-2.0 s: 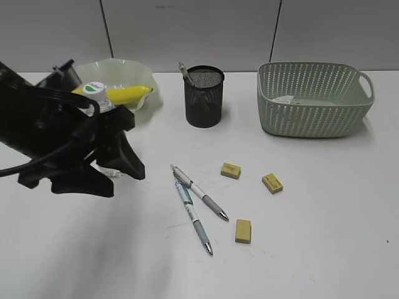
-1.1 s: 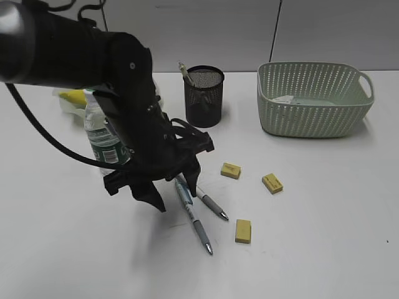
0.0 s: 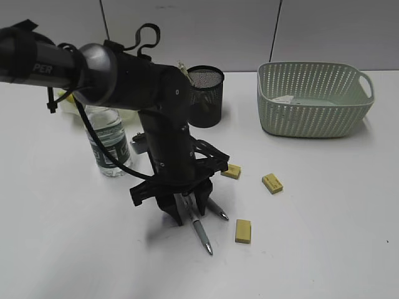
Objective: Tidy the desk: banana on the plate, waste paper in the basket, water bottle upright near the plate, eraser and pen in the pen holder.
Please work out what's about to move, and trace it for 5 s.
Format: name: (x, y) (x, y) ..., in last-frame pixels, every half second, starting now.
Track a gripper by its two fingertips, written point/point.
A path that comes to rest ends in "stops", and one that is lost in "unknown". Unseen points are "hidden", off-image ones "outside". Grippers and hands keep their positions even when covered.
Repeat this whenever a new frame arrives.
blue pen with grey grip: (193, 217) (194, 210) (180, 140) (186, 104) (193, 67) (202, 63) (204, 75) (203, 88) stops
robot's left gripper: (180, 221)/(199, 213) (190, 207)/(195, 205) (176, 139)/(181, 137) (212, 15)/(217, 13) (196, 32)/(200, 31) (200, 51)/(204, 51) (197, 53)/(207, 53) (192, 1)/(206, 1) outside outside outside

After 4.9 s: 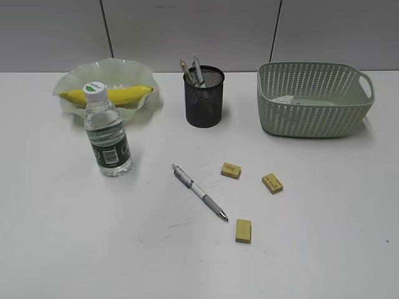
white pen with grey grip: (200, 192) (200, 192) (200, 192) (200, 192) (200, 192) (200, 192) (200, 192) (204, 185) (203, 106) (202, 27) (199, 54)
robot's right gripper: outside outside outside (307, 121)/(330, 100) (203, 142)/(220, 123) (193, 183)/(215, 162) (190, 191)/(207, 174) (196, 183)/(200, 179) (194, 11)/(200, 8) (203, 2)/(209, 1) (194, 50)/(199, 48)

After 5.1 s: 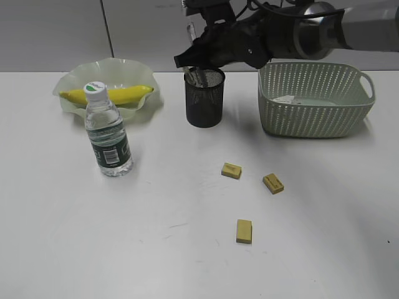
white pen with grey grip: (199, 67) (213, 85) (213, 85) (213, 85) (213, 85) (213, 85) (213, 85) (213, 85) hidden hidden hidden
robot's left gripper: outside outside outside outside outside outside (98, 132)/(113, 145) (225, 82)/(245, 98) (224, 131)/(250, 143) (227, 197)/(257, 206) (227, 226)/(256, 236)
robot's right gripper: (196, 55)/(201, 54) (200, 47)/(229, 39) (272, 11)/outside (342, 6)/outside outside outside stops

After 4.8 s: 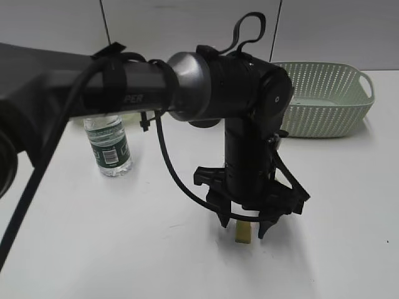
yellow eraser: (243, 231) (241, 227) (258, 171) (215, 87) (203, 66) hidden hidden hidden hidden hidden hidden
robot's left gripper: (229, 222)/(259, 232) (229, 229)/(249, 237) (252, 184)/(264, 188) (210, 71)/(222, 72) (199, 62)/(208, 60) (202, 63)/(212, 61) (197, 50)/(217, 46) outside outside outside outside

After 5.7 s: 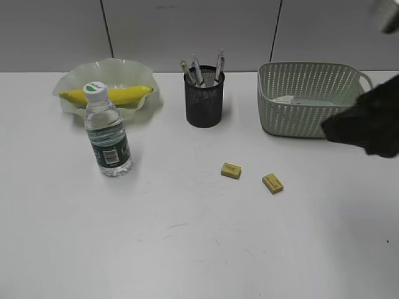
yellow eraser: (272, 183) (272, 183) (272, 183) (272, 183) (272, 184) hidden hidden (223, 42) (206, 55) (200, 60) hidden
robot's right gripper: (336, 131)/(367, 110) (271, 151)/(298, 139) (260, 192)/(284, 181) (265, 189)/(285, 183) (267, 187)/(277, 184) (273, 149)/(283, 146) (239, 60)/(250, 57) (226, 56)/(236, 52) (209, 55)/(218, 51) (203, 69)/(211, 66) (197, 68)/(216, 62)

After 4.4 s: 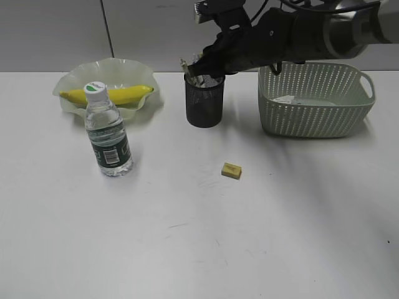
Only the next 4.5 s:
robot's left gripper: outside outside outside outside outside outside outside (32, 109)/(55, 113) (167, 127)/(190, 132) (205, 128)/(235, 134)
robot's right gripper: (203, 67)/(212, 63) (197, 72)/(216, 65) (204, 41)/(225, 32) (268, 52)/(294, 39) (374, 137)/outside outside stops

